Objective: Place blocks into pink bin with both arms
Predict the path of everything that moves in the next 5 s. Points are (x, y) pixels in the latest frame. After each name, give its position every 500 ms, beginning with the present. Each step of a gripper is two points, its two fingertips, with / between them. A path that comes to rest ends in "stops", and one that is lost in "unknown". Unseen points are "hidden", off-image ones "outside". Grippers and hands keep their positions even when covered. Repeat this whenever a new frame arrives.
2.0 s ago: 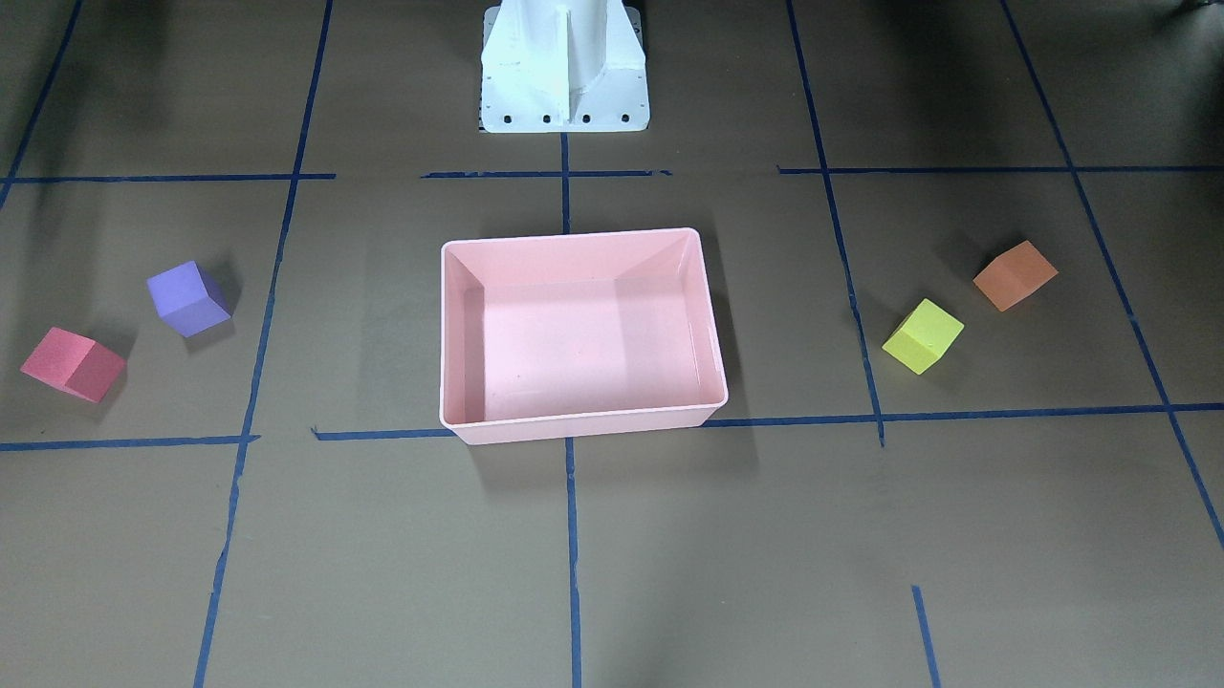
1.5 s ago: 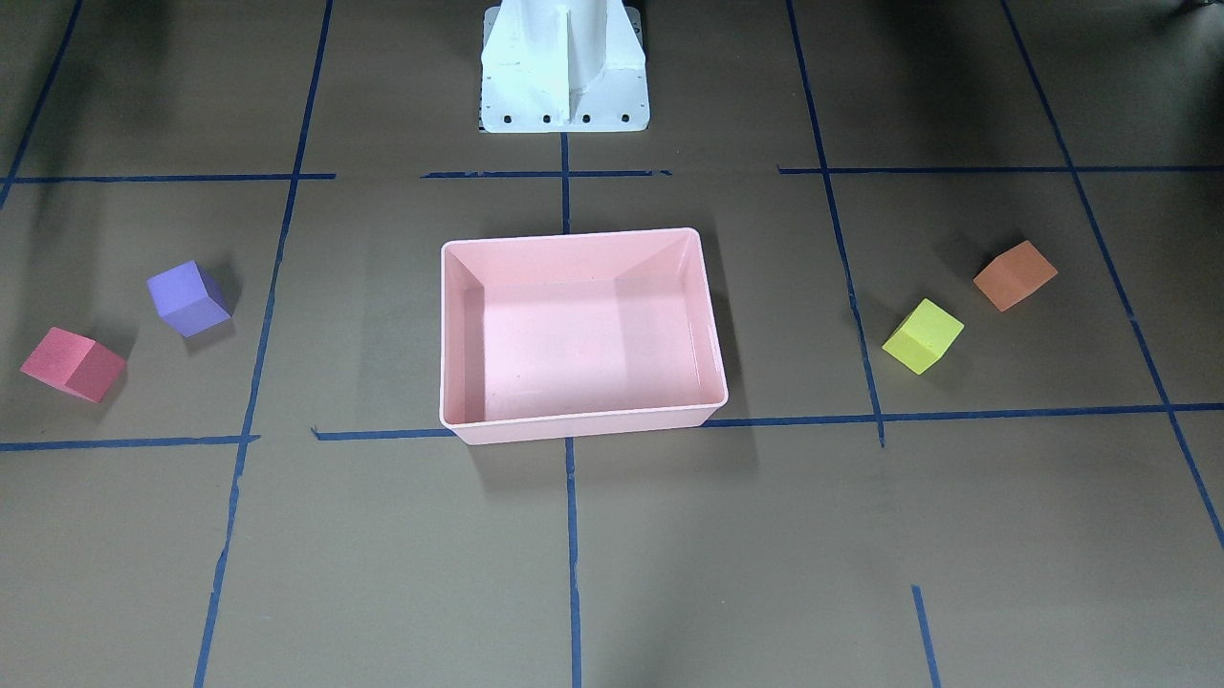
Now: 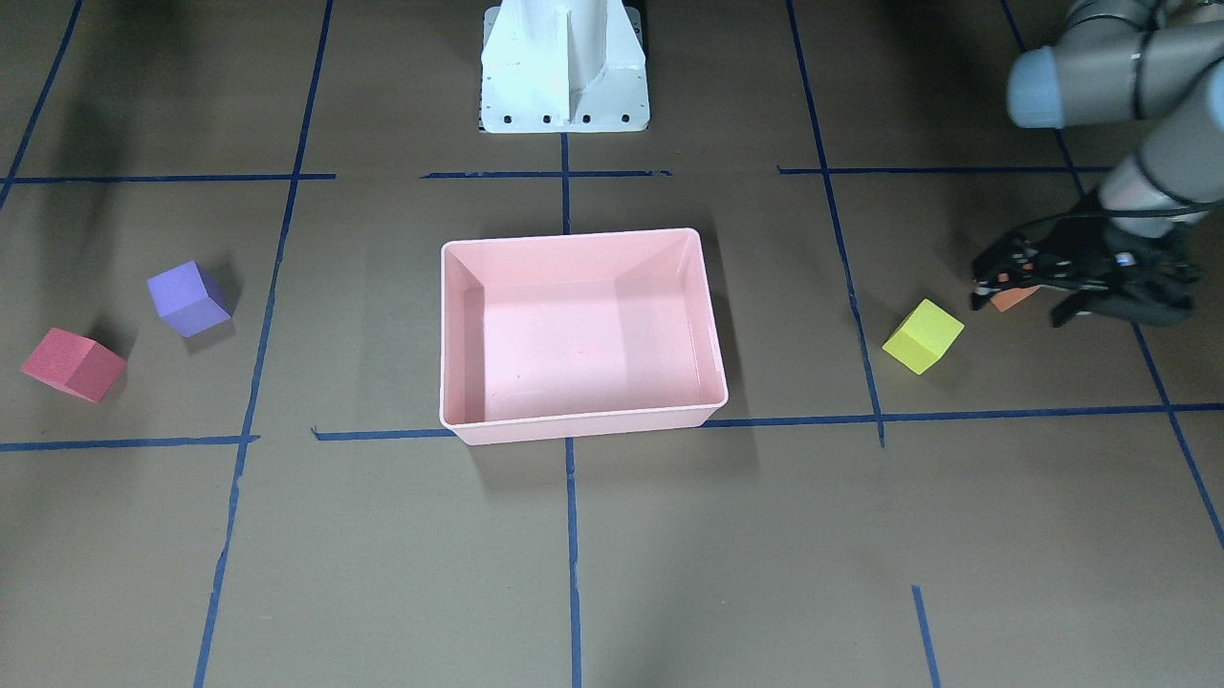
yellow block: (922, 336) (922, 336) (922, 336) (919, 336) (910, 335) (901, 334) (810, 326) (720, 318) (629, 310) (608, 325) (586, 340)
robot's left gripper: (1061, 321)/(986, 305) (987, 342)/(917, 310) (983, 345)/(920, 304) (966, 352)/(908, 311) (955, 355)/(900, 315) (920, 349)/(876, 319) (919, 326)/(881, 306) (784, 287)/(739, 282) (646, 304)/(600, 306) (683, 284)/(607, 281) (750, 255)/(673, 246)
robot's right gripper: outside outside outside outside outside outside outside outside outside outside (107, 286)/(20, 314)

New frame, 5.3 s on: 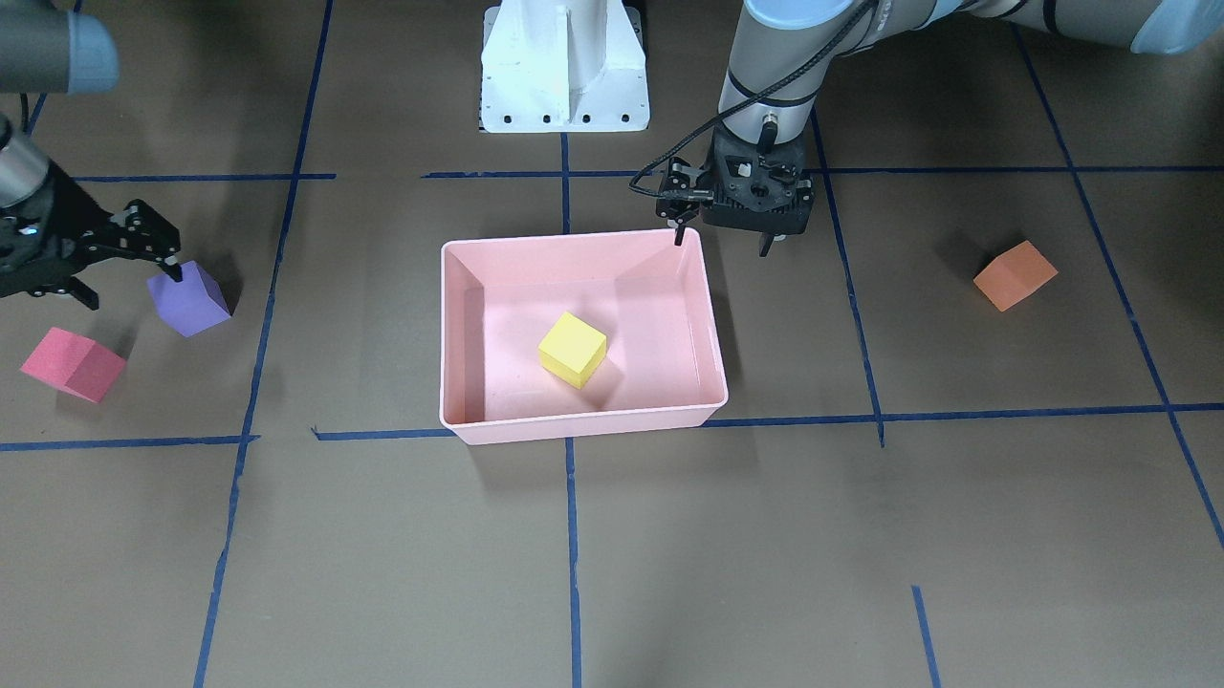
purple block: (187, 298) (187, 298) (187, 298) (218, 287) (248, 277) (328, 272) (433, 270) (526, 289) (556, 297) stops
robot's left gripper: (755, 255)/(677, 246) (755, 255)/(678, 246) (756, 256)/(679, 246) (759, 256)/(682, 247) (843, 261)/(762, 250) (1057, 279)/(970, 258) (1138, 273)/(1056, 247) (1165, 282)/(1087, 256) (1170, 264)/(1096, 239) (1163, 241)/(1099, 247) (1086, 243)/(1038, 262)
robot's right gripper: (175, 280)/(97, 306) (201, 273)/(129, 297) (216, 276)/(148, 299) (222, 276)/(177, 292) (263, 259)/(212, 273) (365, 239)/(310, 247) (473, 251)/(420, 252) (531, 254)/(459, 250) (503, 237)/(423, 242) (462, 245)/(378, 251) (374, 259)/(284, 273)

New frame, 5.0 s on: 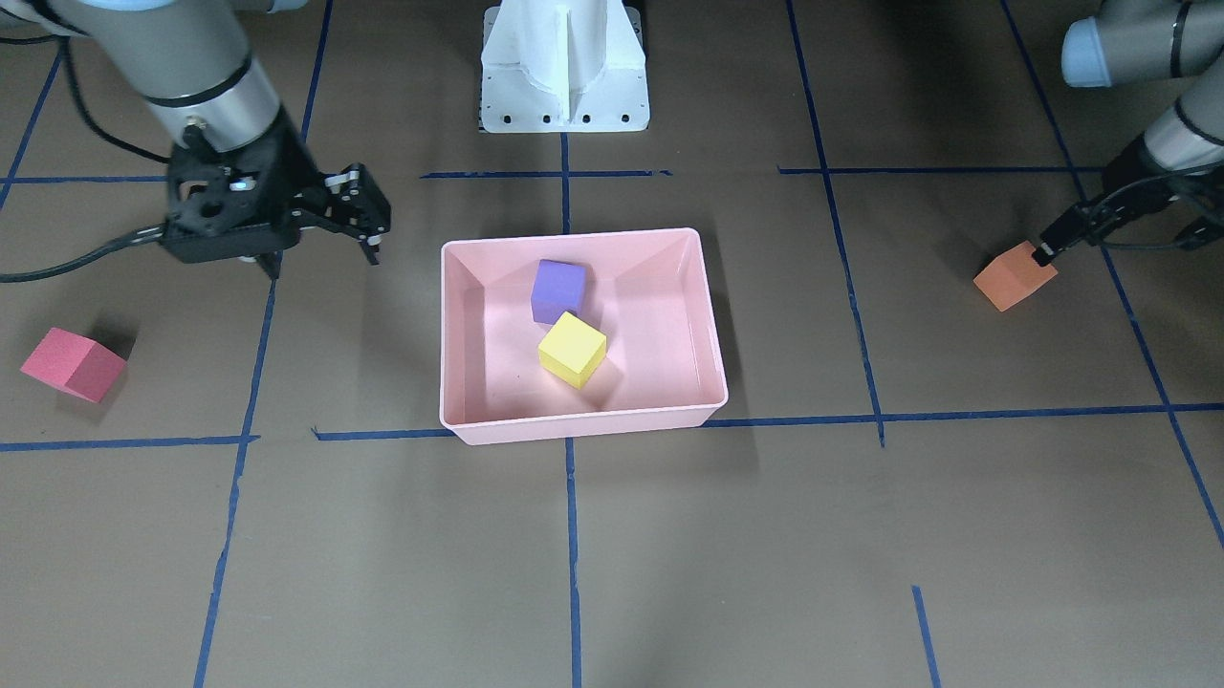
orange block: (1016, 275) (1016, 275) (1014, 275) (997, 273) (937, 280) (832, 313) (728, 345) (658, 367) stops
robot's left gripper: (1086, 243)/(1038, 262) (1056, 257)/(1009, 276) (1043, 269)/(996, 288) (1015, 275)/(984, 286) (956, 277)/(923, 286) (813, 295)/(770, 300) (715, 310)/(649, 312) (710, 300)/(630, 301) (708, 291)/(627, 289) stops
robot's right gripper: (374, 259)/(284, 273) (340, 265)/(247, 280) (327, 257)/(234, 272) (322, 254)/(229, 269) (315, 254)/(222, 268) (248, 265)/(151, 286) (113, 268)/(13, 296) (18, 252)/outside (5, 298)/outside (61, 361)/outside (86, 368)/(21, 351)

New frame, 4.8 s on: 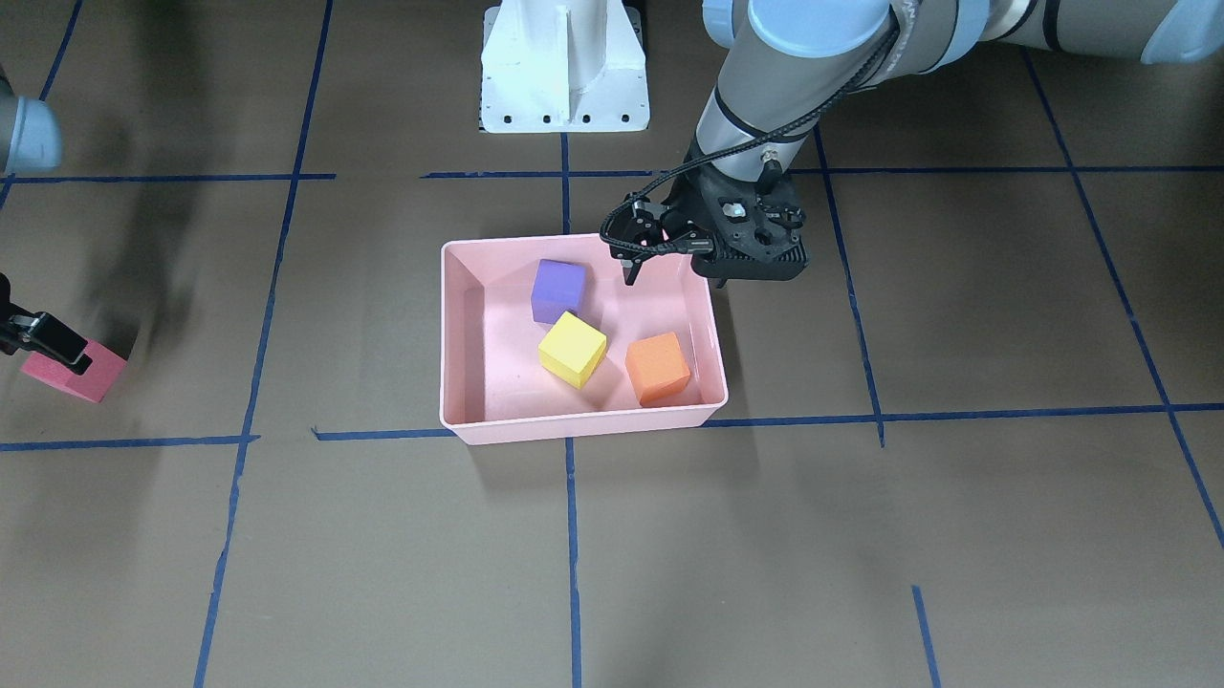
pinkish-red block: (73, 365) (77, 363) (81, 361) (102, 353) (157, 333) (332, 288) (459, 265) (489, 287) (499, 294) stops
robot's left gripper: (708, 287)/(627, 285) (708, 288)/(627, 285) (711, 288)/(629, 286) (736, 277)/(657, 274) (869, 286)/(785, 277) (1029, 307)/(941, 284) (1050, 296)/(966, 270) (1080, 296)/(994, 273) outside/(1163, 273) outside outside
robot's right gripper: (84, 368)/(19, 351) (96, 367)/(30, 349) (108, 366)/(59, 355) (128, 350)/(80, 342) (249, 305)/(195, 303) (404, 255)/(350, 254) (500, 247)/(429, 244) (466, 258)/(380, 258) (230, 293)/(130, 310) outside outside

